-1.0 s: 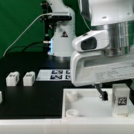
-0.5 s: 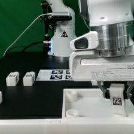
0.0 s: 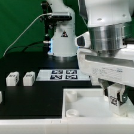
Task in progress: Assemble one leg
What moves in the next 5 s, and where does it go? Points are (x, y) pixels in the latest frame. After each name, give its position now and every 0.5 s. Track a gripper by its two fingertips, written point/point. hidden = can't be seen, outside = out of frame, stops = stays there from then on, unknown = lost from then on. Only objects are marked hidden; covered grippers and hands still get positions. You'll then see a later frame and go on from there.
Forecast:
white tagged table leg: (117, 100) (119, 100) (120, 101) (122, 101) (121, 101) (120, 101) (120, 101) (120, 101) (120, 101) (121, 101) (121, 101)
gripper: (110, 96)/(119, 100) (118, 95)/(118, 100) (121, 94)/(132, 100) (112, 95)/outside (107, 96)/outside (114, 96)/(124, 99) (118, 95)/(120, 101) (120, 95)/(120, 102) (115, 94)/(130, 102) (108, 96)/outside (116, 96)/(127, 99)

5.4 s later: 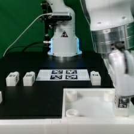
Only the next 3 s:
white square tabletop: (98, 105) (98, 105) (98, 105) (98, 105) (98, 105) (98, 104) (96, 101)
gripper: (121, 95)/(124, 101) (123, 96)/(122, 102) (115, 94)/(130, 104) (109, 96)/outside (115, 96)/(129, 100) (119, 96)/(124, 101) (120, 96)/(119, 102)

